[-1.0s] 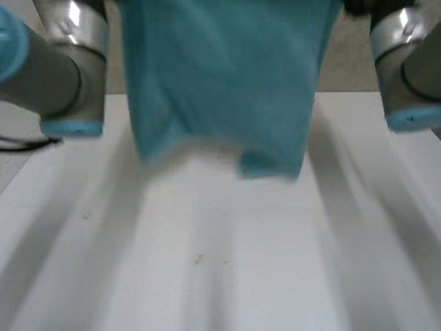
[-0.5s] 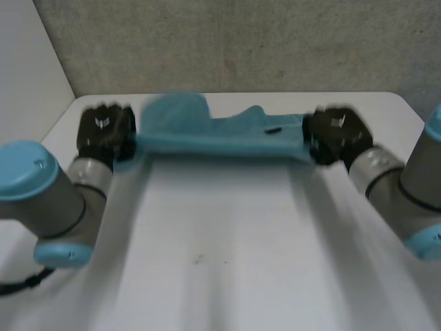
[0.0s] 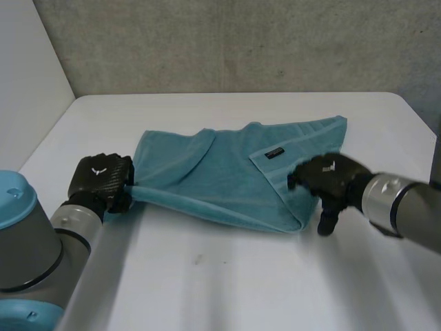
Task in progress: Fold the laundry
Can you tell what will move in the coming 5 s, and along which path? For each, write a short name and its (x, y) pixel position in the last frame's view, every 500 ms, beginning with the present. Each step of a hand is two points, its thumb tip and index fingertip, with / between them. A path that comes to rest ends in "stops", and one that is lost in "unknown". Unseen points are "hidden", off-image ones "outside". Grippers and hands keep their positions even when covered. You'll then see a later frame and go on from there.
teal towel: (234, 172) (225, 183) (217, 186) (216, 185) (212, 181) (208, 176) (210, 158) (225, 155) (231, 27) (231, 128) (235, 173)
left robot hand: (128, 196)/(129, 184) (115, 210)/(118, 197) (106, 207)/(109, 193) (107, 197)/(111, 183) (99, 192)/(101, 179) (97, 192)/(99, 179) (85, 159)/(86, 146) (105, 188)/(109, 176) outside (98, 174)/(100, 159) (96, 173)/(98, 158)
right robot hand: (324, 231)/(291, 186) (294, 169)/(258, 134) (270, 190)/(244, 175) (267, 208)/(248, 201) (272, 207)/(258, 200) (292, 192)/(280, 185) (373, 134)/(359, 121) (369, 200)/(352, 186) outside (359, 201)/(352, 175) (365, 215)/(357, 183)

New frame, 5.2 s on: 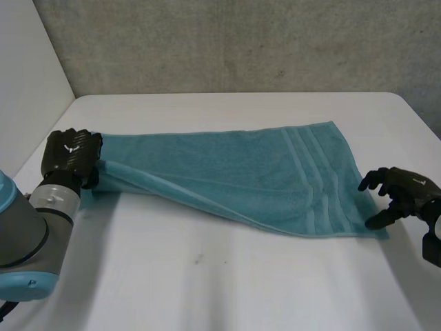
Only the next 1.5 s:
right robot hand: (369, 225)/(360, 189) (368, 223)/(361, 193) (368, 222)/(362, 196) (367, 221)/(363, 199)

